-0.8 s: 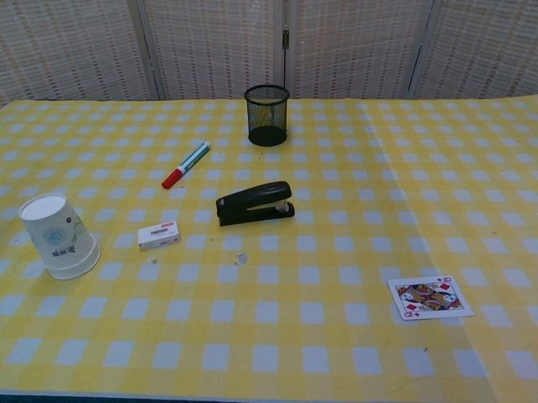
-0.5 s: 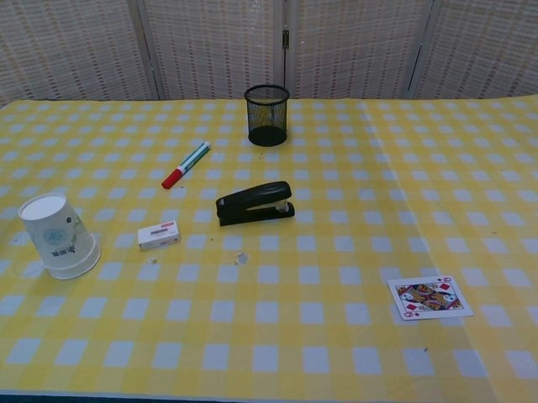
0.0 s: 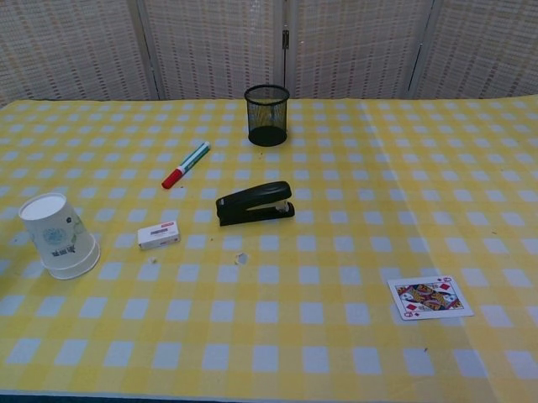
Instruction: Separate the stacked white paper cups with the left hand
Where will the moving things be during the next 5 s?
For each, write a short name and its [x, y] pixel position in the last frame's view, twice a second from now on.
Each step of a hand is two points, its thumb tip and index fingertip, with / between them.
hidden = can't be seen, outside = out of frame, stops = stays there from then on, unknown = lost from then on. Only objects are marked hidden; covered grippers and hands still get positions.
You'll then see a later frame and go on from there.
white paper cup with blue flower print: [57, 233] [57, 233] [57, 233] [57, 233] [57, 233] [57, 233] [56, 228] [42, 189] [14, 169] [1, 199] [8, 227]
left robot hand: outside [0, 200]/[52, 147] [17, 223]/[79, 173] [23, 229]/[79, 187] [26, 228]/[74, 193] [28, 226]/[71, 197] [28, 222]/[68, 194] [8, 176]/[49, 151] [0, 154]/[16, 131] [0, 186]/[3, 163] [0, 217]/[14, 192]

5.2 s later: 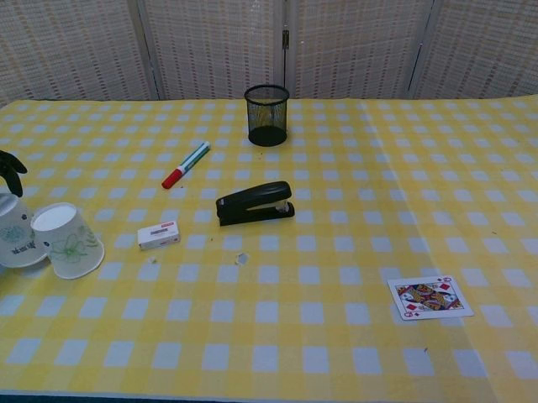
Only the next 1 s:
left robot hand: [0, 222]/[19, 197] [0, 229]/[24, 201] [0, 175]/[4, 133]

